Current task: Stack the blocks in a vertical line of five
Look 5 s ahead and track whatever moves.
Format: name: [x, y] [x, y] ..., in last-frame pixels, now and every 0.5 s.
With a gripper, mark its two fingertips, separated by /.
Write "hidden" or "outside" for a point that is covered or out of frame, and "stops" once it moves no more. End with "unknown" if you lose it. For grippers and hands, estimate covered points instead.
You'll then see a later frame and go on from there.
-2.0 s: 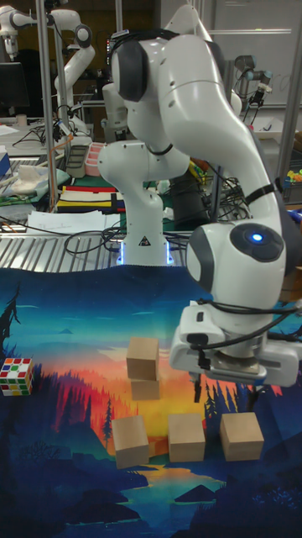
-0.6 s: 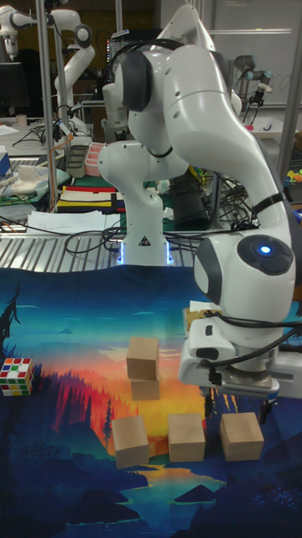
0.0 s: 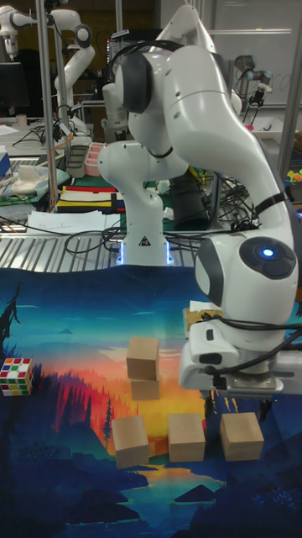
wooden block: [242, 436] [242, 436] [242, 436] [242, 436] [242, 436] [242, 436] [242, 436] [242, 437] [243, 437] [241, 433] [238, 429]
robot gripper: [208, 417]/[262, 420] [211, 419]/[265, 422] [214, 423]/[268, 424] [218, 426]/[272, 426] [218, 427]/[271, 427] [217, 428]/[268, 428] [218, 429]/[266, 429] [220, 431]/[264, 430] [223, 432]/[262, 431] [221, 429]/[260, 427] [218, 424]/[258, 423]

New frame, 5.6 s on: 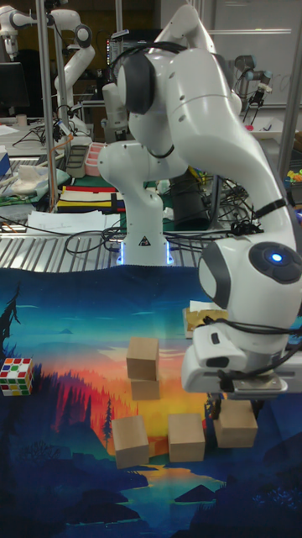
wooden block: [235, 424] [225, 410] [218, 404] [215, 400] [215, 400] [215, 400] [214, 399] [214, 399] [209, 390] [199, 368] [185, 353]
robot gripper: [215, 418]/[255, 417] [204, 405]/[245, 405] [198, 398]/[239, 398] [194, 393]/[235, 395] [194, 392]/[235, 395] [194, 392]/[235, 395] [194, 391]/[235, 396] [194, 390]/[235, 396] [189, 381]/[230, 387] [179, 360]/[219, 365] [166, 345]/[206, 349]

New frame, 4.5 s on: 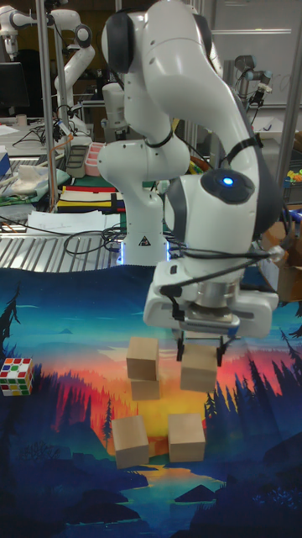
wooden block: [199, 368] [185, 353] [173, 340] [166, 337] [160, 335] [155, 334] [155, 334] [154, 333] [152, 329] [149, 327] [146, 330]
robot gripper: [179, 360]/[219, 365] [166, 345]/[206, 349] [155, 332]/[193, 335] [147, 330]/[186, 332] [141, 329]/[180, 331] [137, 328]/[175, 330] [137, 327]/[175, 330] [136, 326]/[174, 329] [134, 322]/[172, 326] [132, 320]/[169, 325] [129, 323]/[166, 327]

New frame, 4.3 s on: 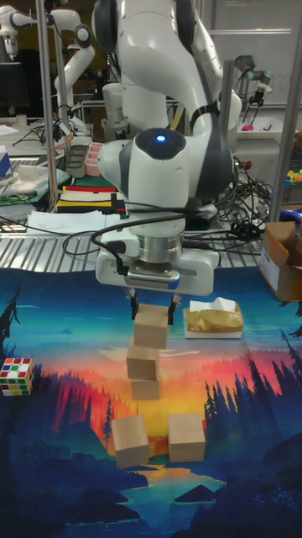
wooden block: [151, 326] [147, 329] [144, 331] [142, 333] [142, 335] [142, 336] stops
robot gripper: [133, 319]/[170, 324] [130, 322]/[167, 326] [127, 325]/[164, 328] [125, 327]/[161, 330] [124, 328]/[160, 331] [124, 329]/[160, 332] [124, 330]/[160, 333] [124, 331]/[161, 334] [125, 331]/[161, 335] [123, 331]/[163, 335] [120, 329]/[165, 334]

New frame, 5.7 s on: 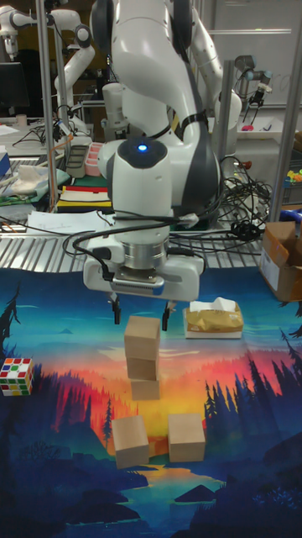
robot gripper: [117, 323]/[165, 330] [122, 330]/[171, 338] [127, 336]/[177, 346] [129, 340]/[180, 350] [130, 344]/[182, 354] [131, 348]/[184, 358] [133, 350]/[186, 359] [135, 354]/[188, 361] [151, 376]/[205, 384] [167, 399]/[222, 407] [167, 404]/[222, 411]

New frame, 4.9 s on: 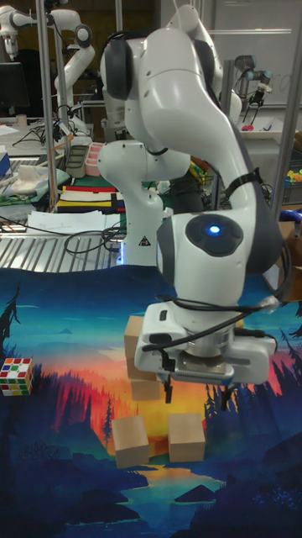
wooden block: [186, 437] [186, 437] [186, 437] [186, 437] [186, 437] [187, 437] [187, 438] [188, 438] [188, 437] [188, 437] [184, 419]
robot gripper: [168, 402]/[223, 410] [165, 409]/[219, 415] [162, 416]/[215, 420] [161, 421]/[214, 424] [161, 426]/[214, 429] [162, 429]/[213, 431] [165, 430]/[211, 432] [168, 431]/[208, 432] [168, 430]/[207, 432] [168, 430]/[207, 431] [164, 411]/[204, 413]

